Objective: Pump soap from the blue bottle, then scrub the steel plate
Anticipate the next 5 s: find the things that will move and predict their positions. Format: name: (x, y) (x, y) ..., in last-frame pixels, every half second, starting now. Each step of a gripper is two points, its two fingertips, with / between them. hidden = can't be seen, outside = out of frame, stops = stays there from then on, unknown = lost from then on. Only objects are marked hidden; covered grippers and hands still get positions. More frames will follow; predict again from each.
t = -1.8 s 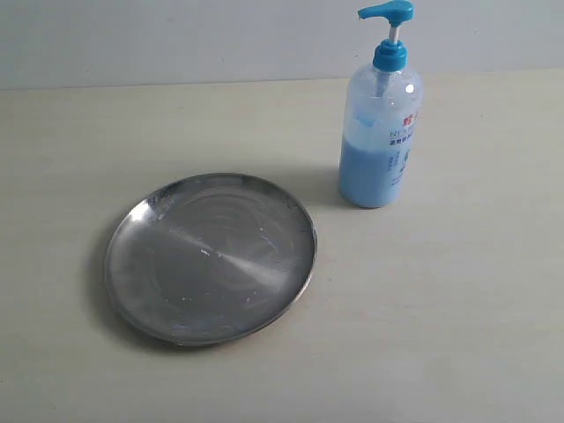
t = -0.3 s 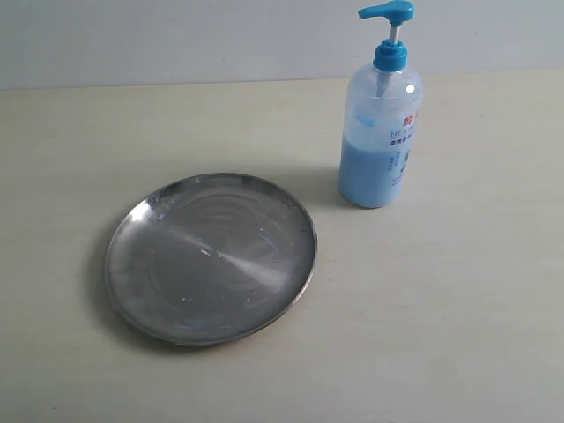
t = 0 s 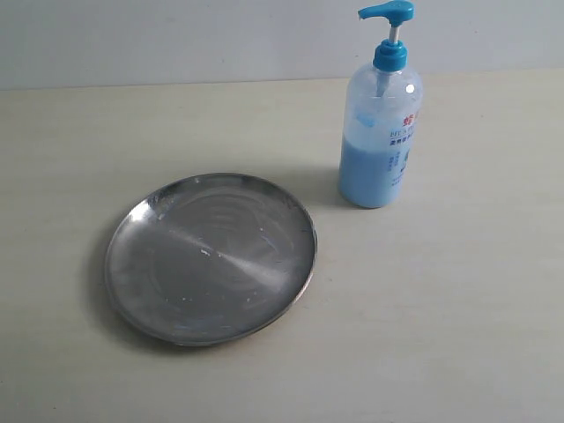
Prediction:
blue soap pump bottle: (380, 123) (380, 123) (380, 123) (380, 123) (380, 123) (380, 123) (380, 123) (380, 123) (380, 123) (377, 121) (367, 116)
robot's right gripper: outside outside outside outside (457, 162)/(504, 147) (429, 158)/(493, 137) (402, 152)/(484, 132) (367, 147)/(440, 127) (351, 132)/(419, 121) (333, 122)/(395, 112) (330, 120)/(386, 105)

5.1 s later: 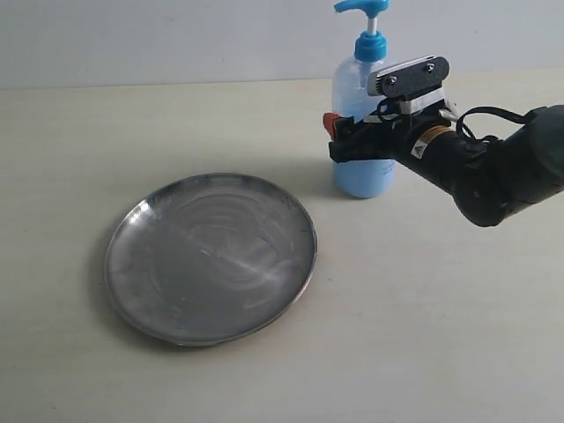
blue soap pump bottle: (365, 115) (345, 118) (324, 120) (305, 122) (300, 123) stops
robot's right gripper: (323, 121)/(378, 103) (294, 128)/(342, 100) (286, 135)/(331, 102) (267, 144)/(310, 106) (266, 147)/(308, 105) (266, 148)/(306, 104) stops

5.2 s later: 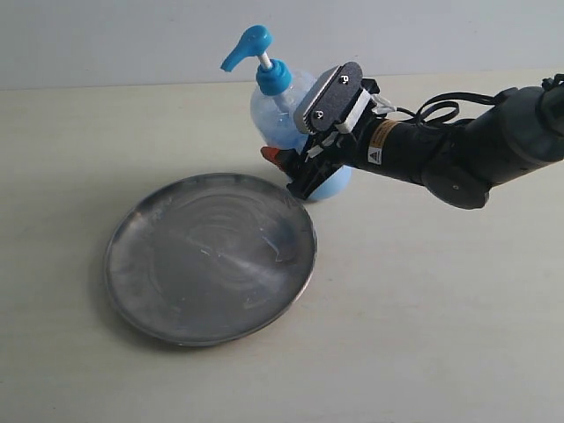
robot's left gripper: outside (21, 40)/(23, 40) outside (237, 12)/(238, 12) (252, 8)/(253, 8) (268, 12)/(269, 12) (265, 13)/(266, 13) (264, 24)/(265, 24) (267, 23)/(268, 23) (269, 30)/(270, 30) (270, 31)/(271, 31)

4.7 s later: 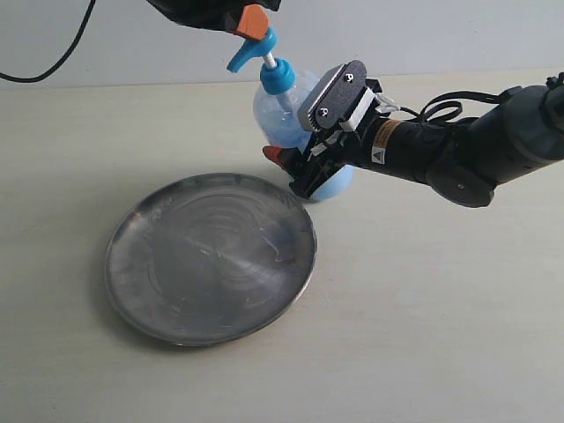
blue soap pump bottle: (299, 125) (298, 126) (298, 126) (298, 127) (298, 127) (299, 127) (297, 127) (296, 126) (309, 110) (339, 97) (342, 103)
robot's left gripper: (270, 31)/(271, 31) (271, 31)/(272, 31) (273, 40)/(273, 40) (273, 42)/(274, 42) (278, 53)/(279, 53) (278, 55)/(279, 55) (279, 56)/(280, 57) (268, 9)/(269, 9) outside outside outside
robot's right gripper: (262, 153)/(299, 106) (259, 154)/(297, 108) (259, 154)/(297, 108) (259, 154)/(297, 108) (260, 153)/(298, 108) (260, 153)/(298, 108) (260, 153)/(298, 108) (256, 154)/(294, 108) (270, 121)/(318, 87) (303, 97)/(356, 83) (306, 113)/(357, 100)

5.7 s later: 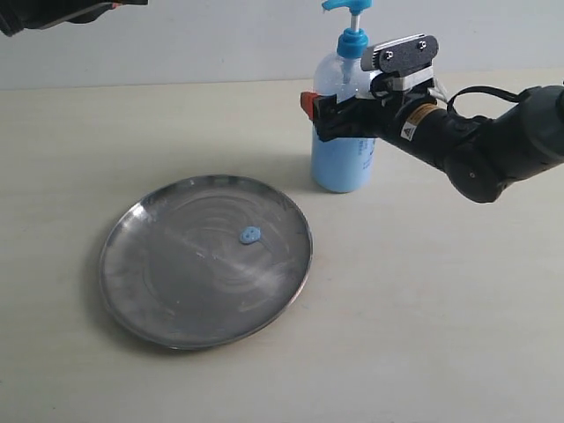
robot's left gripper: outside outside outside (144, 12)/(145, 13) (142, 56)/(143, 56) (142, 54)/(143, 54) (142, 54)/(143, 54) (144, 54)/(145, 54) (146, 51)/(146, 51) (146, 51)/(147, 51) (146, 55)/(147, 56)
robot's right gripper: (302, 101)/(361, 84) (309, 91)/(373, 66) (316, 71)/(385, 46) (309, 96)/(377, 80) (338, 130)/(412, 115) (289, 197)/(340, 187) (301, 200)/(326, 191) (460, 111)/(501, 87) (549, 249)/outside (479, 252)/(518, 235) (474, 177)/(503, 166)

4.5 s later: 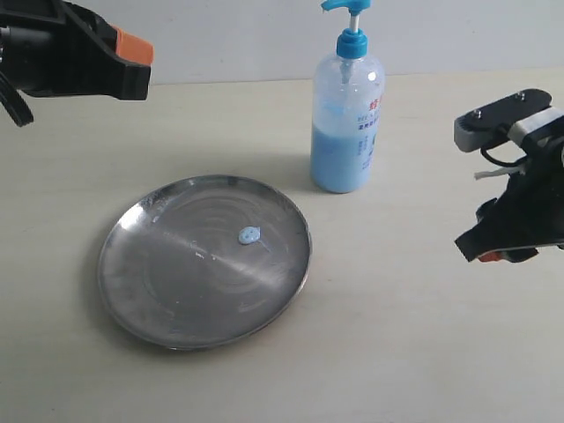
robot's left gripper: (146, 51)/(147, 51) (146, 55)/(147, 56) (153, 71)/(154, 72) (168, 107)/(169, 108) (199, 210)/(200, 211) (239, 232)/(240, 233) (256, 227)/(257, 228) (264, 229)/(265, 229) (258, 230)/(259, 230) (251, 248)/(252, 248) (265, 226)/(266, 226)
robot's right gripper: (479, 252)/(518, 235) (474, 177)/(503, 166) outside outside outside outside stops

